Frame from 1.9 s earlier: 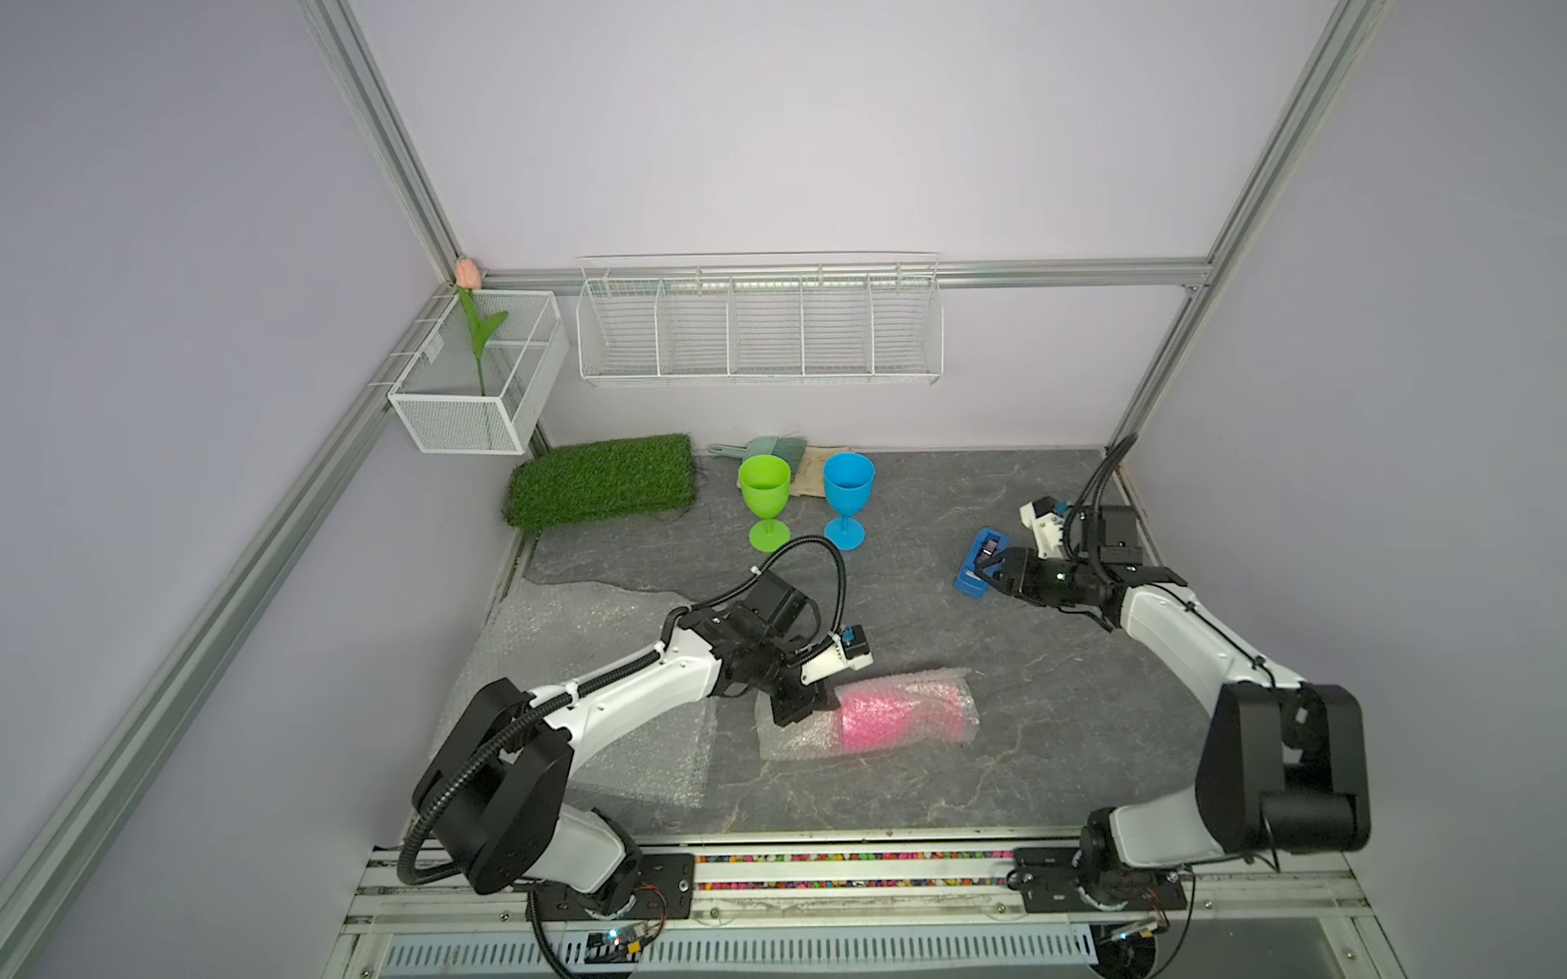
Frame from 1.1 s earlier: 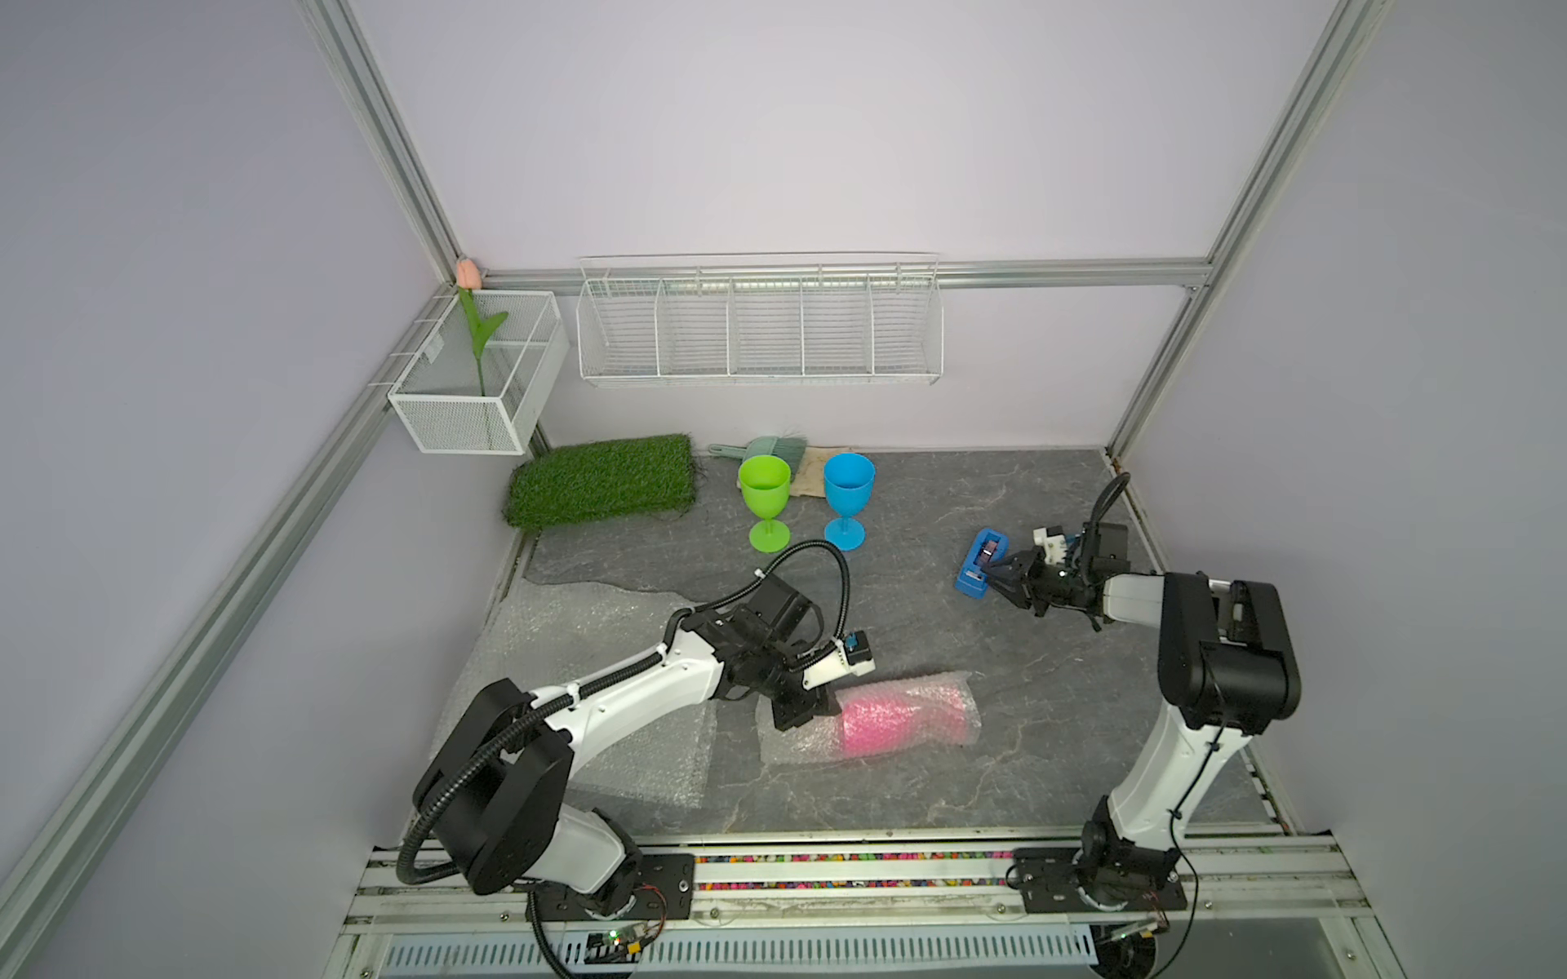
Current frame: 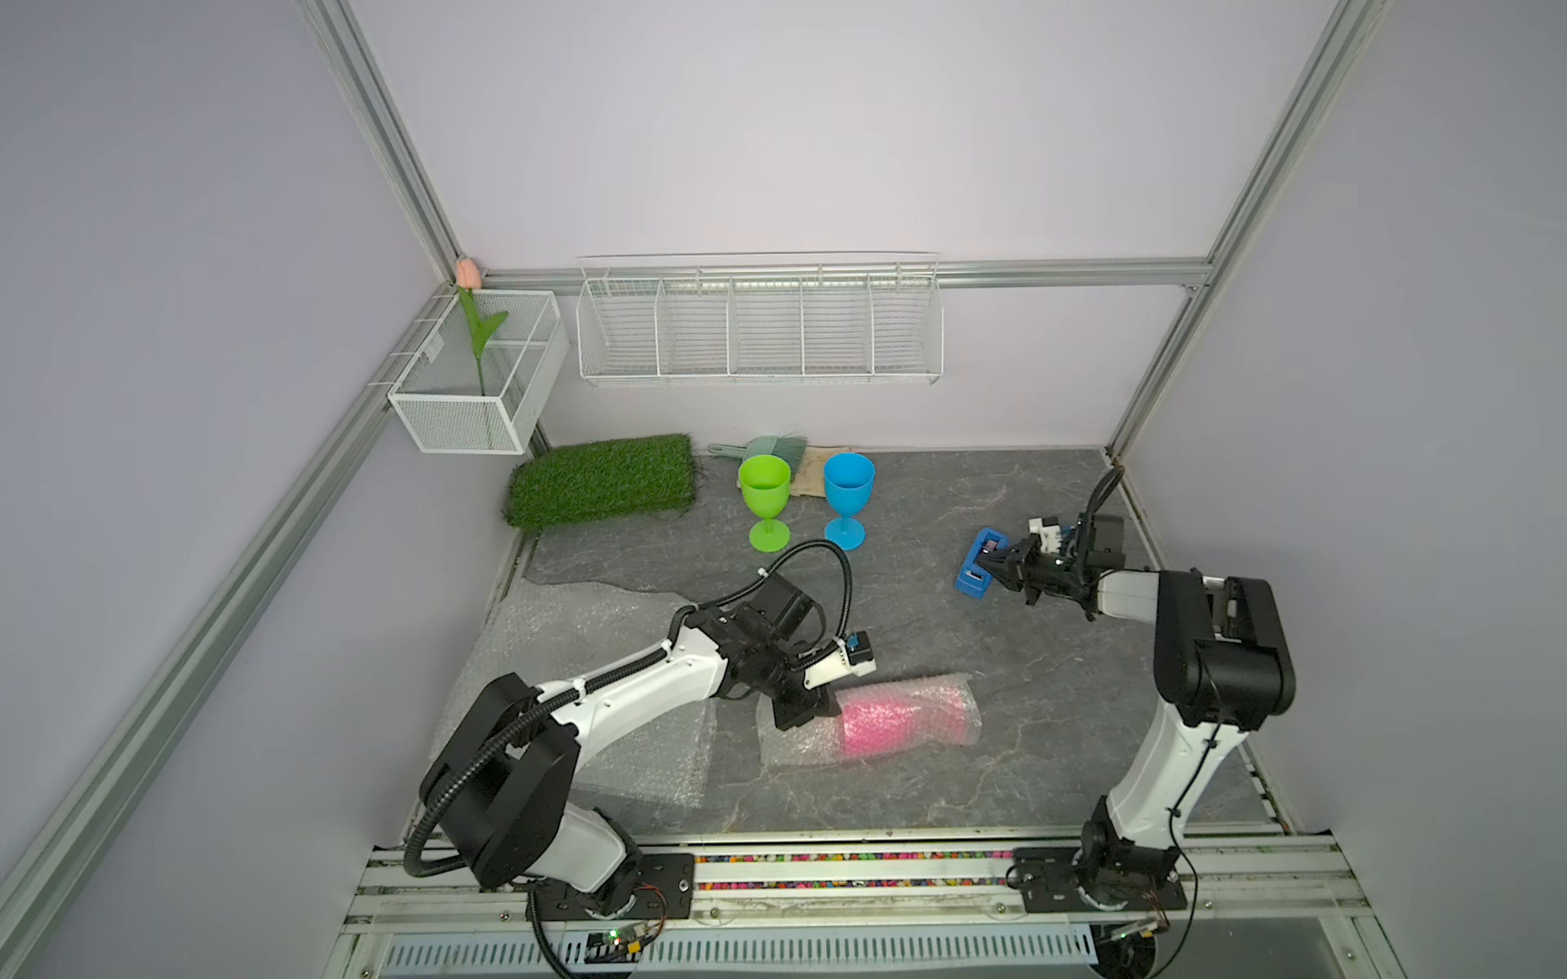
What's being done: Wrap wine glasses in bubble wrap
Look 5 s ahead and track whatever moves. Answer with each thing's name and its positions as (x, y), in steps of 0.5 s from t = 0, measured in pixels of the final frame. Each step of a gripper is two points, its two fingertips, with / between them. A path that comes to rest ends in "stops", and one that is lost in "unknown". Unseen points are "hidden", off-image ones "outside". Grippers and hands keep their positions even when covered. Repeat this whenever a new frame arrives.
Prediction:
robot's right gripper: (976, 558)/(976, 559) (954, 582)/(954, 583) (938, 646)/(939, 647) (922, 664)/(931, 682) (958, 639)/(974, 661) (968, 592)/(982, 610) (962, 583)/(968, 592) (965, 587)/(966, 588) (965, 589)/(966, 590) (969, 603)/(970, 604) (964, 551)/(965, 552)

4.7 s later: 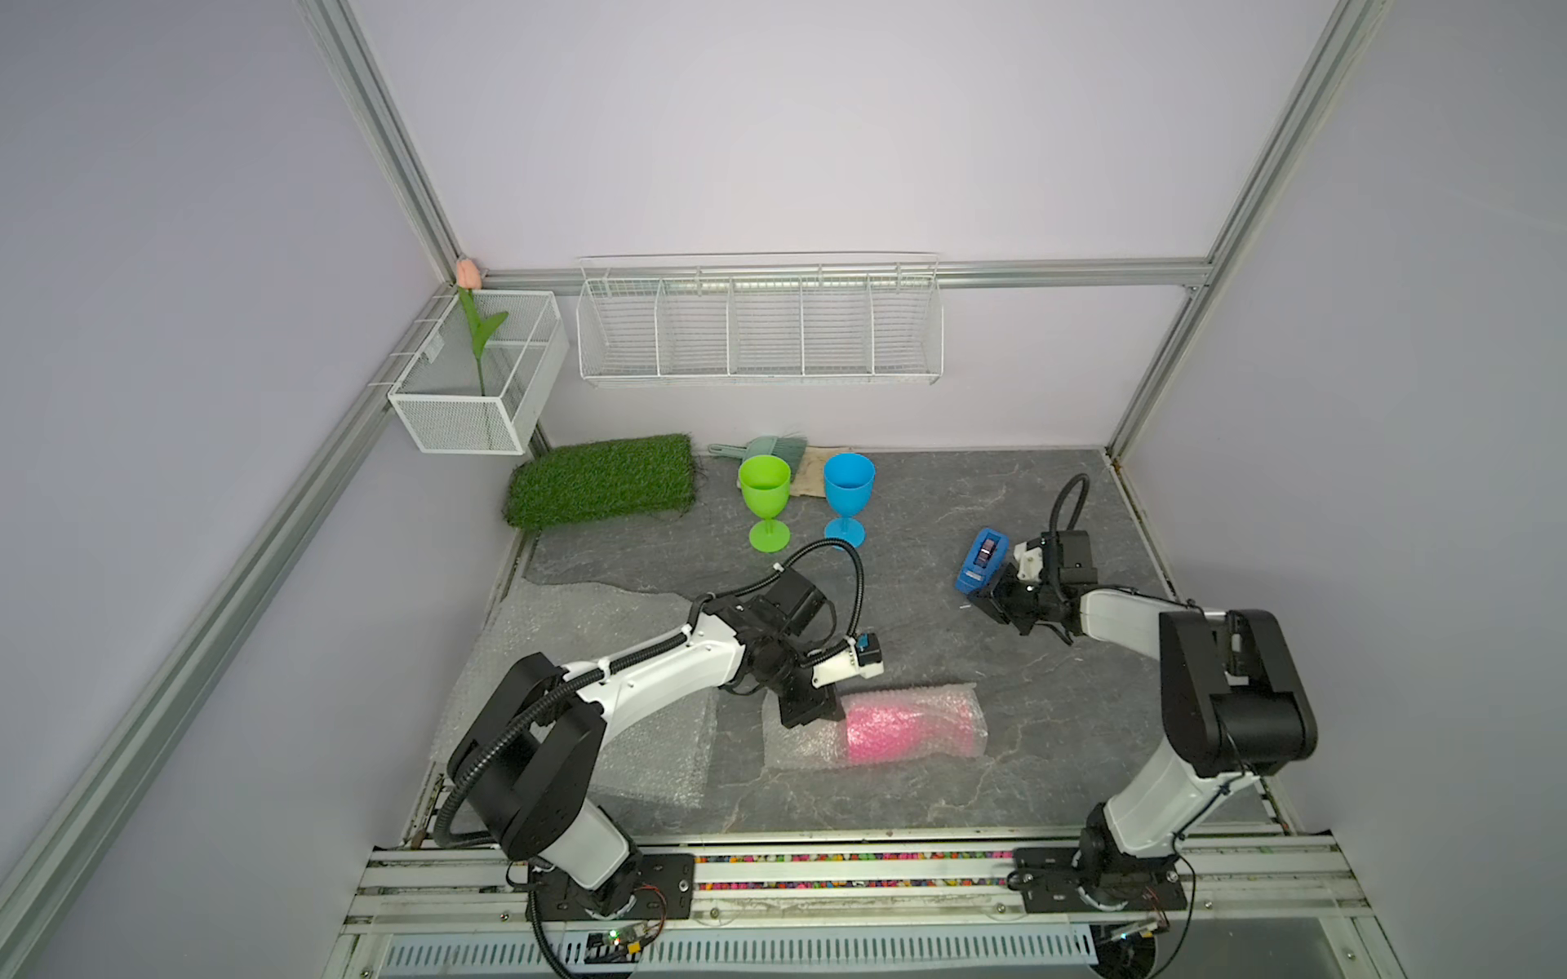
robot's right gripper: (968, 596)/(969, 597) (961, 542)/(962, 543) (954, 583)/(955, 583) (928, 688)/(929, 687) (896, 697)/(897, 696) (889, 664)/(890, 663) (889, 674)/(890, 673) (897, 702)/(908, 694) (946, 688)/(984, 677) (929, 725)/(947, 679) (923, 751)/(928, 713)

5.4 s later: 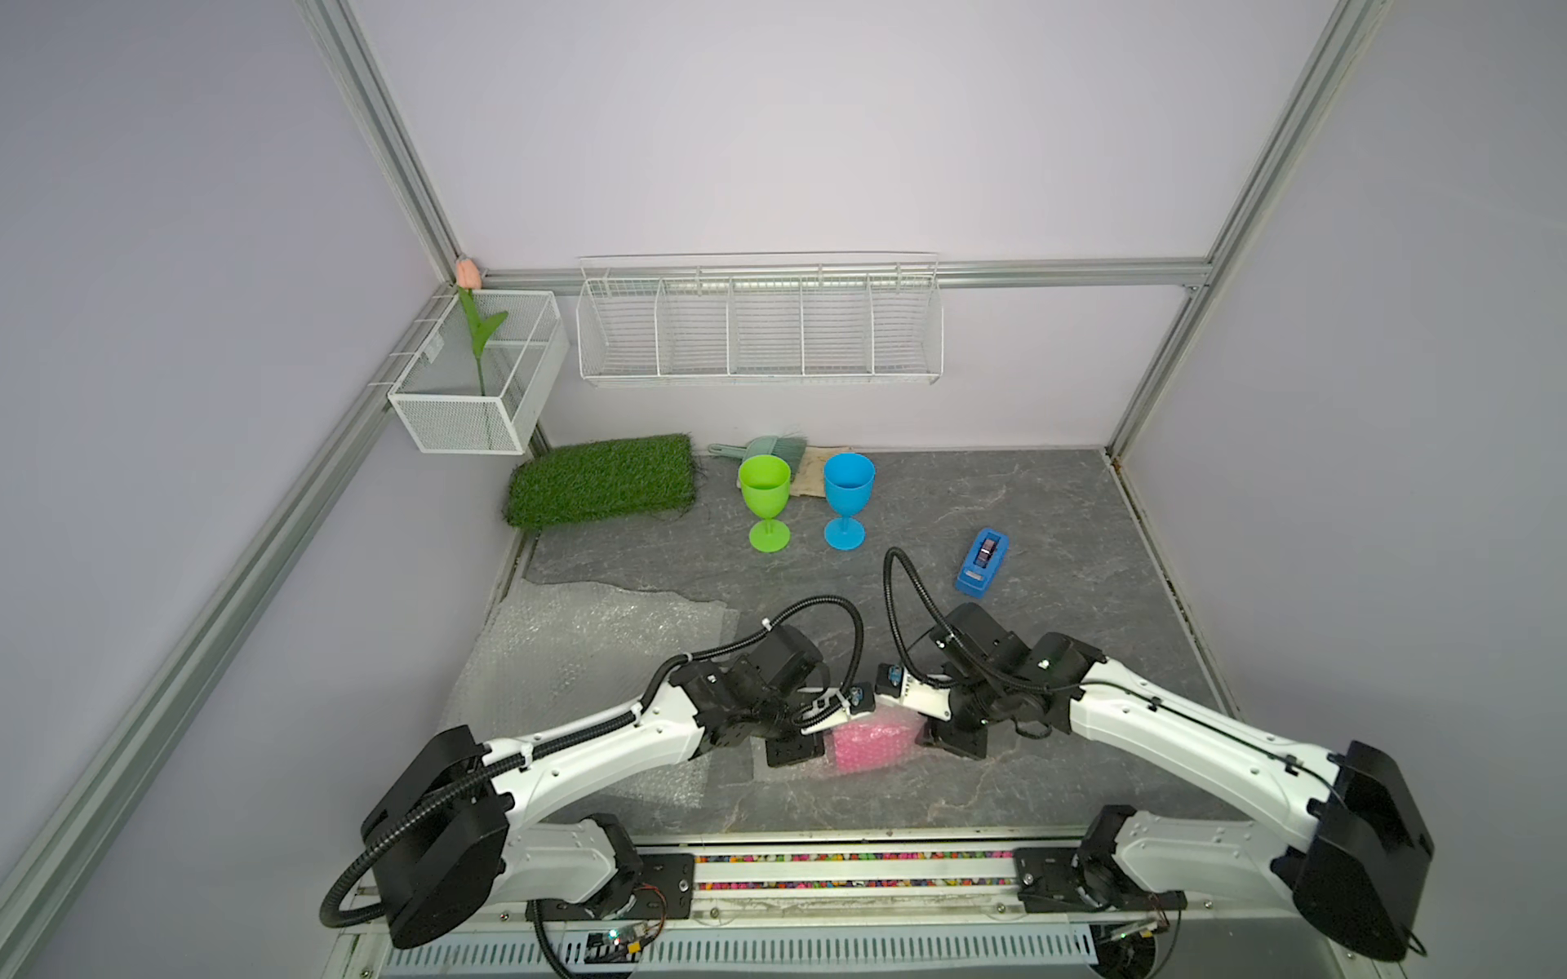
pink wine glass in bubble wrap: (864, 739) (866, 737) (864, 736) (864, 727) (857, 698) (844, 690) (835, 699) (826, 710) stops
robot's left gripper: (827, 729)/(827, 731) (829, 725)/(830, 726) (833, 717)/(834, 718) (834, 709)/(835, 713) (802, 647)/(829, 715) (730, 635)/(772, 713) (729, 658)/(764, 739) (748, 718)/(750, 727) (771, 696)/(771, 698) (818, 685)/(818, 687) (826, 718)/(826, 719)
robot's right gripper: (919, 743)/(922, 715) (909, 751)/(912, 711) (906, 746)/(908, 719) (904, 730)/(904, 727) (907, 704)/(907, 702) (907, 698)/(908, 695) (898, 722)/(898, 719) (895, 724)/(895, 721) (853, 716)/(854, 714) stops

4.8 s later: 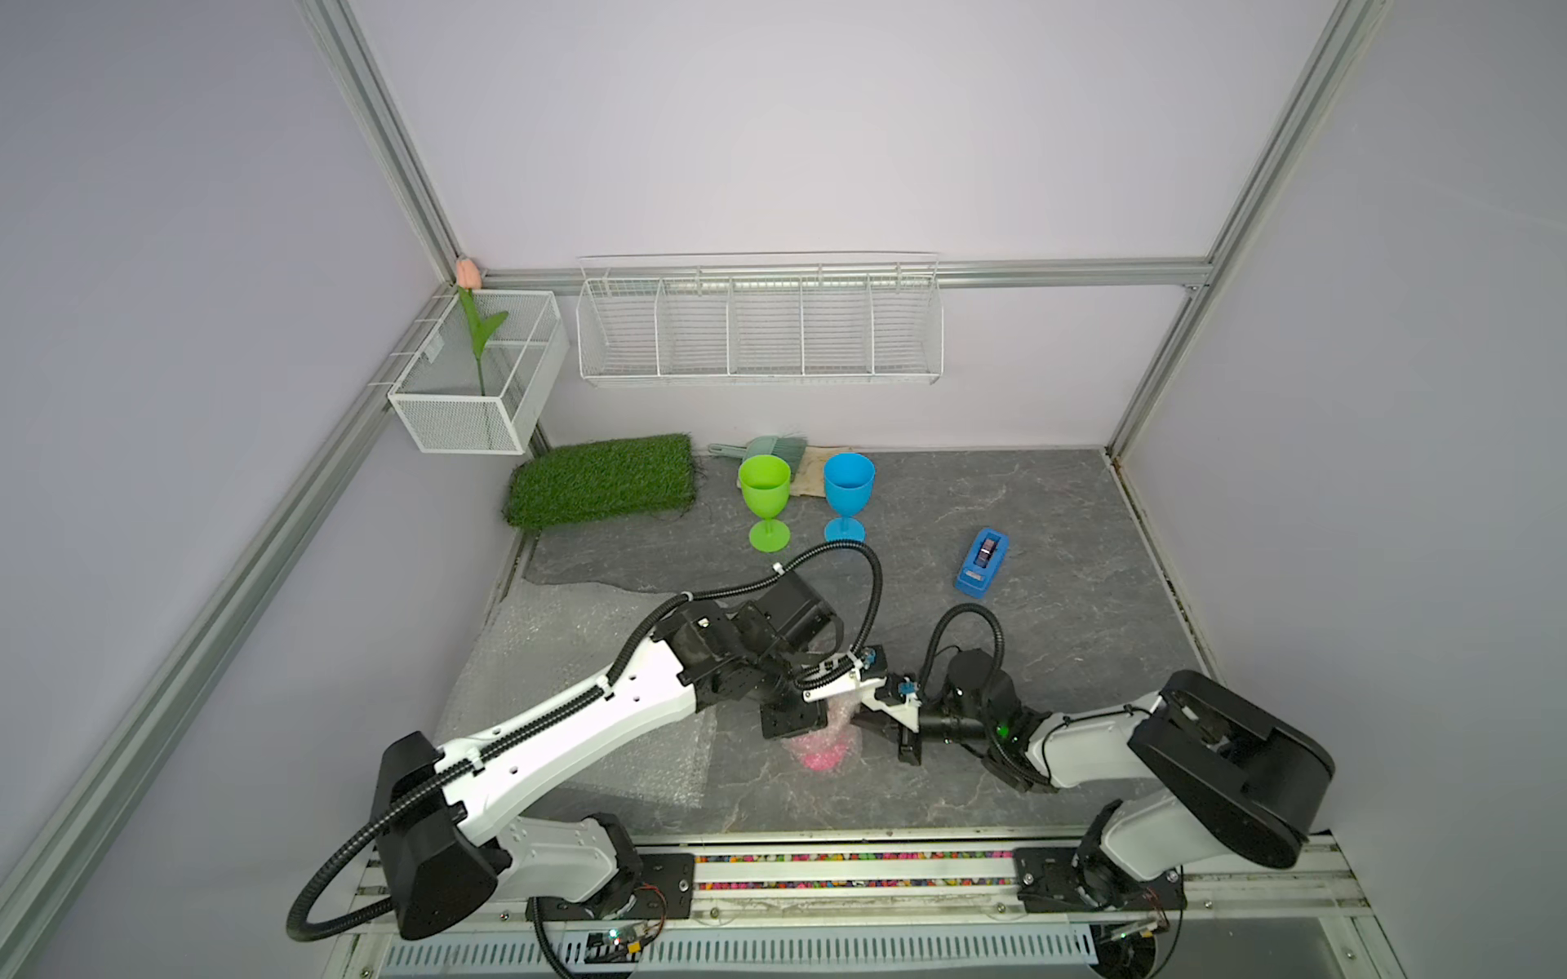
robot's left gripper: (822, 707)/(823, 708) (833, 710)/(833, 712) (832, 641)/(846, 677) (845, 680)/(846, 682) (855, 696)/(855, 697) (843, 668)/(854, 688) (841, 699)/(846, 708) (851, 698)/(854, 702) (816, 634)/(831, 645) (792, 673)/(815, 678) (800, 670)/(802, 670)
robot's right gripper: (843, 718)/(843, 716) (852, 718)/(853, 716) (853, 710)/(853, 708) (854, 709)/(855, 707) (856, 708)/(856, 706) (858, 707)/(859, 705) (858, 708)/(859, 706) (859, 707)/(859, 705) (859, 707)/(859, 705) (859, 707)/(859, 705) (863, 701)/(869, 674)

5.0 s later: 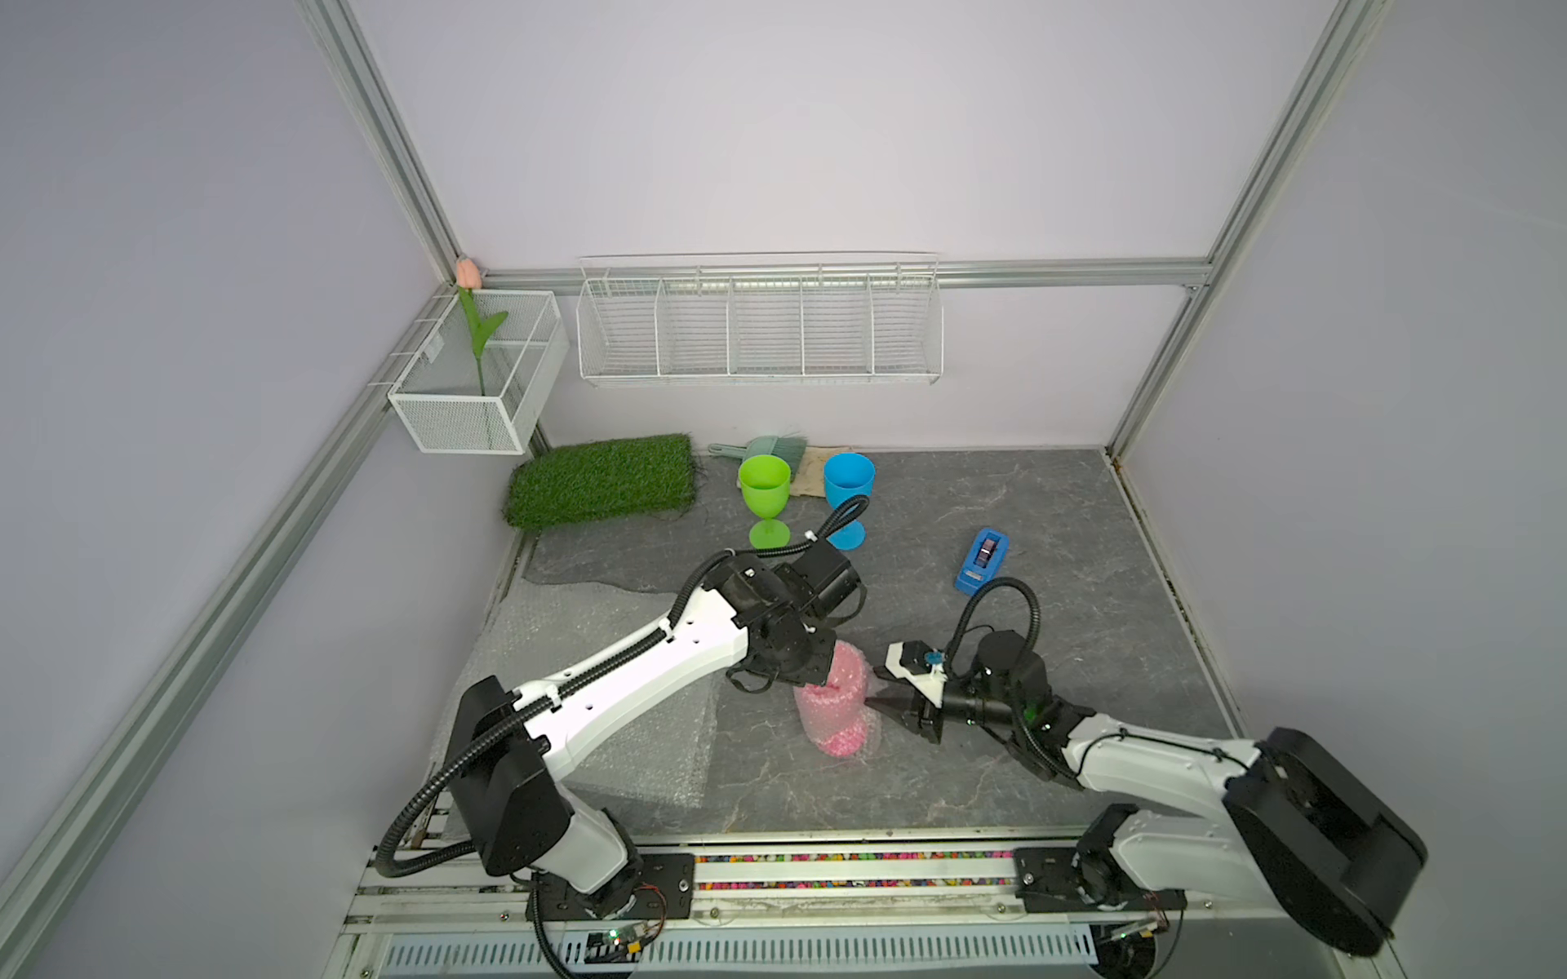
pink wine glass in bubble wrap: (832, 700) (830, 673) (837, 666) (847, 653) (891, 596) (1025, 506) (1056, 501) stops
robot's left gripper: (800, 670)/(802, 670) (800, 642)/(802, 643) (810, 635)/(811, 635) (813, 623)/(836, 631) (802, 565)/(844, 573) (695, 601)/(736, 607) (680, 613)/(719, 618) (683, 616)/(720, 622) (690, 643)/(725, 649) (701, 659)/(713, 662) (702, 652)/(703, 652)
robot's right gripper: (863, 701)/(869, 674) (884, 627)/(908, 605) (858, 637)/(883, 638) (876, 640)/(879, 640) (917, 573)/(919, 573) (1073, 486)/(1075, 487) (1094, 489)/(1095, 489) (1086, 479)/(1113, 488) (1079, 443)/(1109, 454) (1019, 490)/(1047, 497) (1014, 515)/(1040, 521)

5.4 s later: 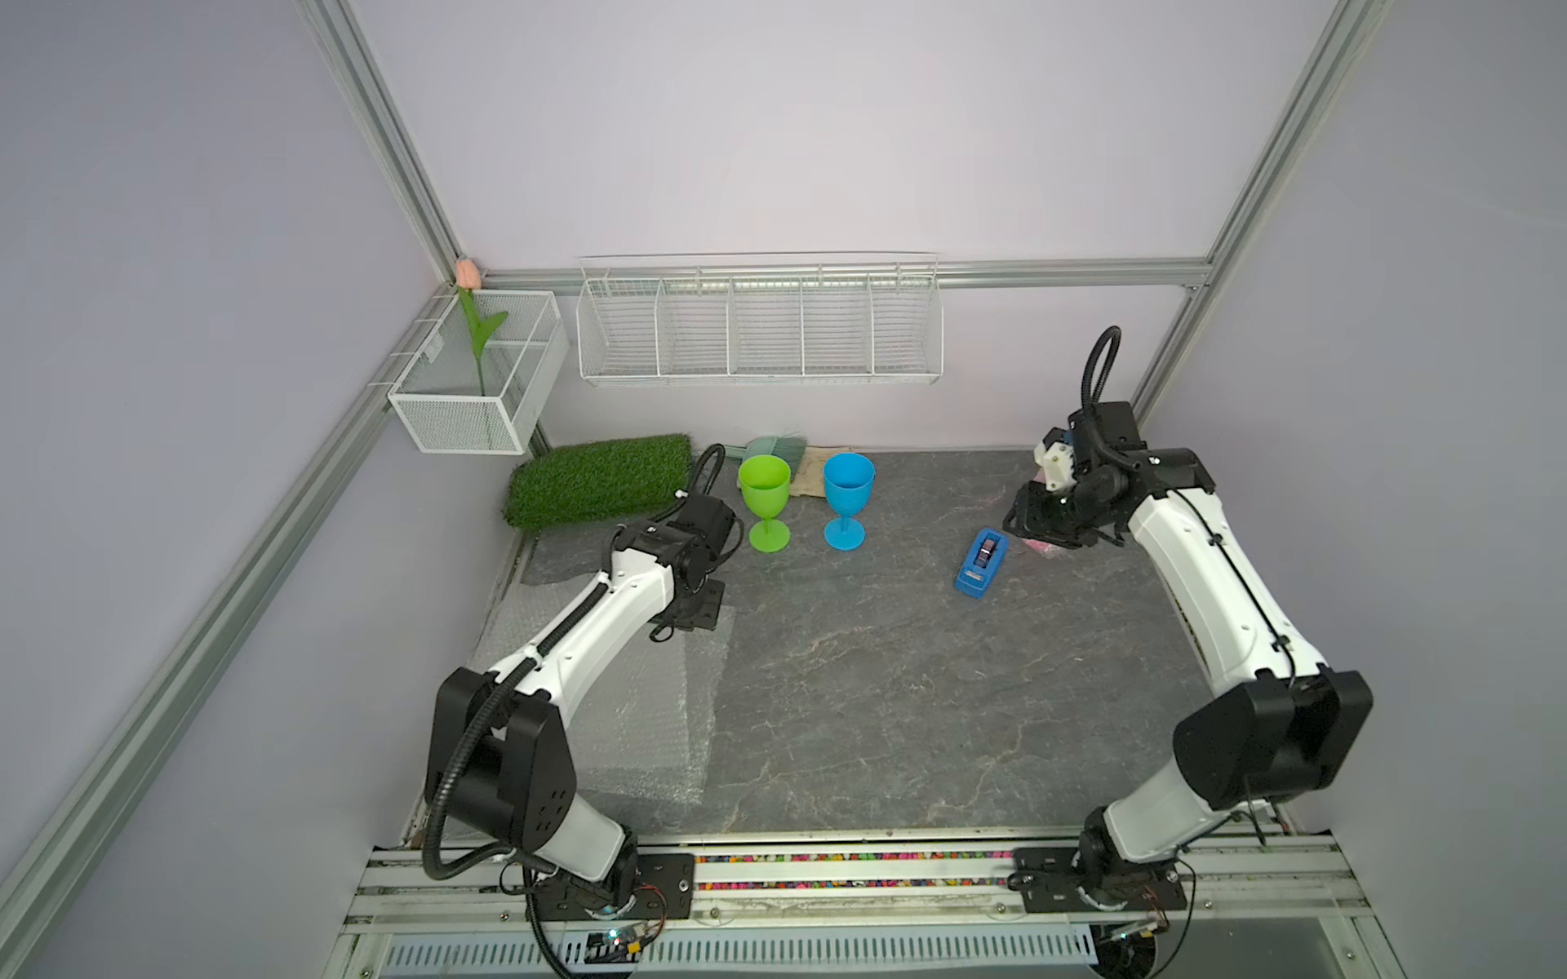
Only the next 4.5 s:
clear bubble wrap sheet: (590, 663) (662, 647) (727, 650) (790, 658) (854, 667) (874, 678) (884, 688) stops
robot's left gripper: (682, 617)/(683, 617) (754, 593)/(755, 593) (926, 608)/(927, 608) (953, 591)/(976, 593) (774, 618)/(809, 617) (742, 673)/(765, 672) (766, 705)/(767, 704) stops
robot's right gripper: (1006, 526)/(1031, 531) (1001, 535)/(1026, 540) (997, 582)/(1022, 587) (997, 621)/(1027, 627) (964, 650)/(1000, 655) (983, 665)/(985, 665) (1002, 685)/(1012, 686) (971, 626)/(1024, 628) (877, 550)/(920, 535) (839, 498)/(875, 481)

